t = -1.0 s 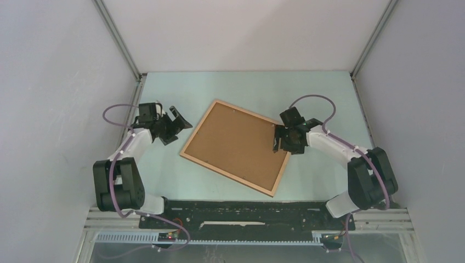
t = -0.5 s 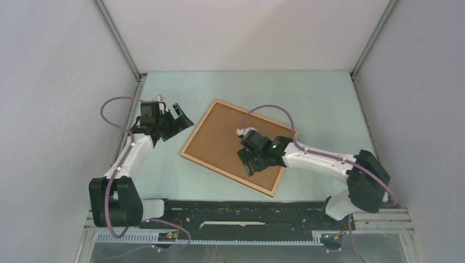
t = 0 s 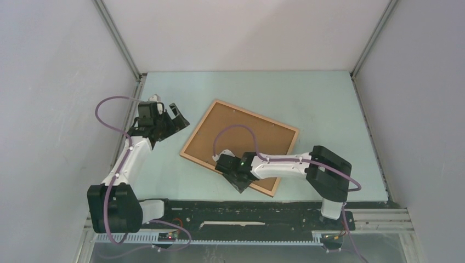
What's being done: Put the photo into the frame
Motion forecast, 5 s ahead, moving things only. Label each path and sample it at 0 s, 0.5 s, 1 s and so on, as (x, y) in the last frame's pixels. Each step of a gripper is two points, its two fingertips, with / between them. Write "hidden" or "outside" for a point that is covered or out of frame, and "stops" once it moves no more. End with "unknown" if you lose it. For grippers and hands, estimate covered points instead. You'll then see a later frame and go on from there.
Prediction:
wooden picture frame with photo: (241, 145) (241, 145) (242, 140) (243, 135) (243, 134) (243, 134) (243, 133) (243, 133) (235, 135) (227, 137) (227, 137)
robot's left gripper: (172, 132)/(188, 123) (172, 132)/(188, 123) (184, 138)/(197, 127) (209, 168)/(218, 155) (218, 155)/(221, 145) (220, 165)/(224, 150) (224, 155)/(226, 146) (224, 150)/(224, 147) (208, 145)/(209, 140) (201, 143)/(201, 142) (201, 140)/(201, 139)
robot's right gripper: (242, 187)/(248, 180) (247, 184)/(249, 181) (244, 180)/(246, 178) (242, 167)/(244, 166) (241, 167)/(243, 166) (241, 166)/(243, 165) (240, 166)/(242, 165) (239, 163)/(241, 162) (240, 160)/(252, 151) (245, 180)/(251, 161) (241, 191)/(245, 170)

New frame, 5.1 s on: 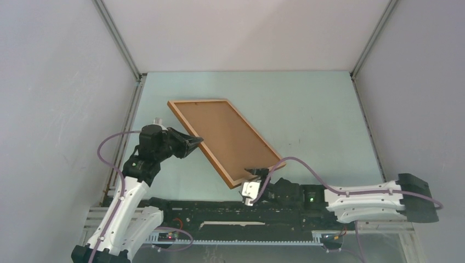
wooden picture frame with photo: (227, 137) (227, 131) (228, 122) (227, 116) (223, 114) (214, 119) (202, 137) (205, 145) (208, 155) (211, 156) (214, 156)
robot's left gripper: (201, 140)/(201, 139) (200, 137)/(200, 136) (192, 124)/(197, 113) (164, 110)/(174, 103) (165, 113)/(174, 105) (166, 114)/(175, 106) (168, 115)/(177, 108) (171, 116)/(180, 109) stops
robot's right gripper: (240, 190)/(244, 170) (236, 171)/(240, 164) (244, 153)/(248, 148) (259, 126)/(263, 123) (250, 128)/(252, 127) (250, 121)/(250, 122) (239, 132)/(239, 132) (246, 135)/(246, 136) (250, 142)/(251, 144) (251, 140)/(252, 142) (255, 136)/(261, 141)

